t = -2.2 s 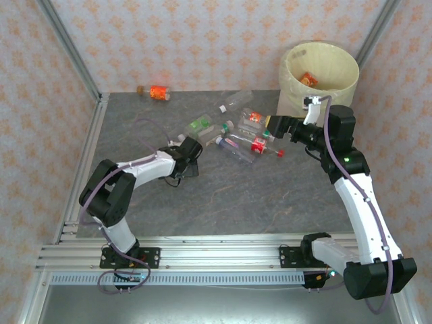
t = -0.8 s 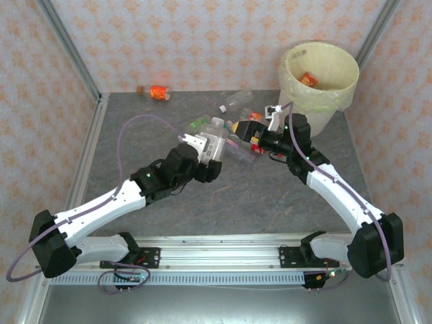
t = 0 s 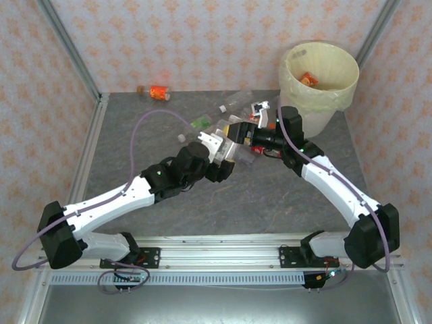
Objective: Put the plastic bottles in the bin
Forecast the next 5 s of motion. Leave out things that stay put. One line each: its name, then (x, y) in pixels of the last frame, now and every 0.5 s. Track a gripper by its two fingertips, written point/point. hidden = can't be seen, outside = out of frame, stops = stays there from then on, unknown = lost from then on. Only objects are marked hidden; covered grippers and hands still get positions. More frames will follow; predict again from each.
square clear bottle with white label: (225, 144) (228, 141) (238, 124) (282, 76) (317, 61) (334, 70) (336, 77) hidden hidden hidden hidden
robot's left gripper: (211, 149)/(231, 160) (214, 148)/(233, 160) (209, 144)/(233, 155) (178, 151)/(204, 152) (164, 160)/(190, 157) (162, 163)/(187, 158) (161, 166)/(186, 160) (162, 167)/(186, 161) (166, 170)/(190, 163) (176, 165)/(198, 155) (179, 165)/(199, 151)
robot's right gripper: (225, 130)/(235, 131) (228, 131)/(235, 132) (239, 118)/(247, 119) (289, 65)/(299, 71) (330, 52)/(338, 61) (342, 58)/(352, 66) (346, 61)/(360, 70) (336, 58)/(351, 69) (326, 61)/(342, 73) (291, 87)/(305, 96) (238, 125)/(258, 124)

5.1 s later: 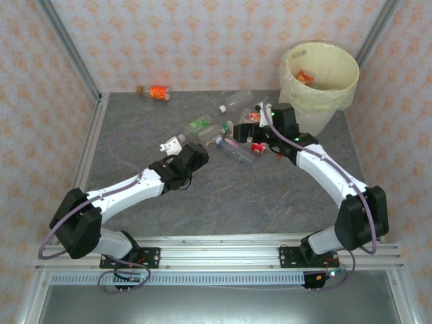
slim bluish clear bottle: (236, 150) (236, 152) (234, 155) (232, 157) (231, 156) (255, 121) (285, 77) (307, 57) (317, 67) hidden hidden
robot's left gripper: (179, 165)/(199, 151) (171, 165)/(190, 150) (169, 168)/(188, 153) (170, 168)/(189, 153) (170, 167)/(190, 152) (166, 165)/(185, 149) (165, 166)/(183, 149) (167, 167)/(186, 151) (167, 167)/(187, 152) (168, 168)/(187, 153) (170, 169)/(190, 155)
robot's right gripper: (235, 130)/(255, 128) (221, 148)/(241, 143) (222, 158)/(240, 150) (222, 159)/(236, 152) (225, 157)/(235, 153) (231, 131)/(241, 127) (265, 86)/(275, 87) (303, 37)/(315, 40) (317, 51)/(330, 53) (330, 59)/(347, 61) (327, 61)/(348, 64)

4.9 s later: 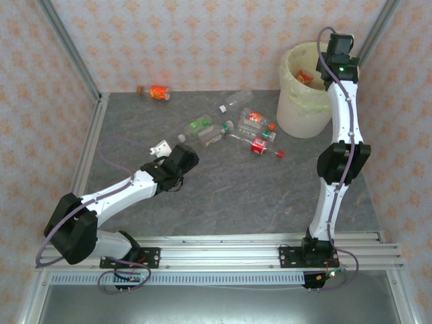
clear bottle with green neck band: (214, 134) (214, 134) (214, 134) (214, 134) (215, 133) (215, 133) (214, 135) (214, 133) (221, 125) (237, 117) (244, 122)
robot's left gripper: (169, 169)/(189, 154) (174, 164)/(194, 151) (183, 148)/(205, 140) (196, 128)/(217, 124) (205, 127)/(225, 128) (197, 139)/(217, 142) (202, 142)/(218, 145) (198, 147)/(211, 149) (207, 140)/(220, 142) (227, 134)/(239, 137) (233, 138)/(244, 143)
robot's right gripper: (328, 60)/(349, 63) (329, 57)/(352, 62) (315, 71)/(342, 80) (309, 101)/(332, 112) (305, 109)/(328, 120) (304, 111)/(326, 122) (302, 111)/(324, 122) (293, 112)/(313, 122) (285, 111)/(301, 119) (271, 106)/(282, 114) (254, 102)/(262, 108)

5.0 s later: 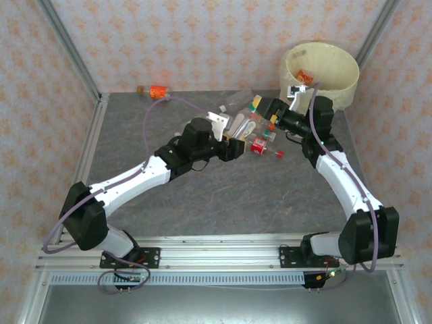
clear bottle with green neck band: (244, 122) (245, 121) (246, 120) (257, 109) (293, 81) (320, 68) (319, 71) (309, 77) (312, 84) stops
robot's left gripper: (233, 138)/(244, 143) (234, 137)/(245, 142) (233, 137)/(247, 143) (237, 137)/(254, 147) (237, 135)/(253, 148) (235, 136)/(251, 149) (200, 132)/(225, 135) (183, 137)/(207, 134) (175, 142)/(199, 136) (169, 143)/(192, 138) (172, 127)/(195, 130)
robot's right gripper: (254, 103)/(263, 109) (249, 104)/(255, 106) (250, 105)/(254, 106) (256, 102)/(260, 103) (307, 61)/(313, 65) (339, 52)/(345, 58) (333, 56)/(339, 61) (315, 55)/(329, 64) (313, 59)/(333, 71) (314, 60)/(332, 72) (283, 87)/(302, 90)

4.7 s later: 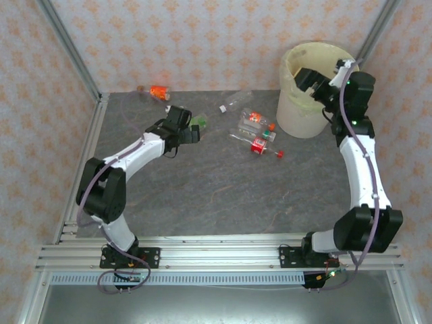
clear bottle with lime green label: (194, 125) (194, 125) (196, 126) (197, 128) (202, 124) (212, 124) (224, 129) (230, 131) (231, 131) (233, 130) (243, 118)
robot's left gripper: (169, 133)/(193, 132) (176, 125)/(197, 131) (185, 126)/(200, 133) (188, 131)/(199, 135) (187, 131)/(199, 133) (209, 135)/(221, 138) (217, 133)/(229, 137) (222, 135)/(234, 140) (222, 134)/(234, 139) (220, 133)/(238, 141) (210, 131)/(233, 139)
robot's right gripper: (298, 71)/(315, 80) (282, 99)/(301, 103) (283, 102)/(302, 106) (283, 103)/(302, 106) (273, 107)/(289, 111) (241, 116)/(258, 120) (230, 118)/(244, 123) (229, 118)/(239, 122) (229, 119)/(238, 121) (231, 119)/(239, 121) (239, 110)/(249, 113)

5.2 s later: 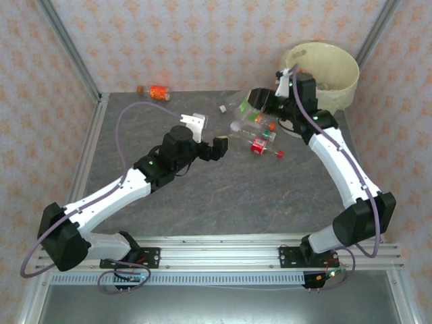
clear bottle with lime green label: (249, 110) (280, 91) (311, 71) (324, 64) (311, 75) (305, 80) stops
robot's left gripper: (201, 130)/(225, 137) (188, 135)/(213, 139) (187, 137)/(213, 141) (187, 137)/(213, 141) (186, 139)/(211, 142) (184, 140)/(209, 142) (176, 139)/(202, 137) (165, 145)/(190, 137) (162, 147)/(186, 137) (160, 151)/(183, 141) (160, 152)/(183, 142)
robot's right gripper: (250, 96)/(260, 100) (289, 58)/(298, 65) (336, 47)/(339, 59) (342, 49)/(341, 65) (348, 51)/(344, 74) (352, 45)/(349, 68) (332, 36)/(341, 57) (261, 77)/(280, 78) (233, 137)/(248, 125) (237, 150)/(249, 135) (238, 150)/(248, 135)

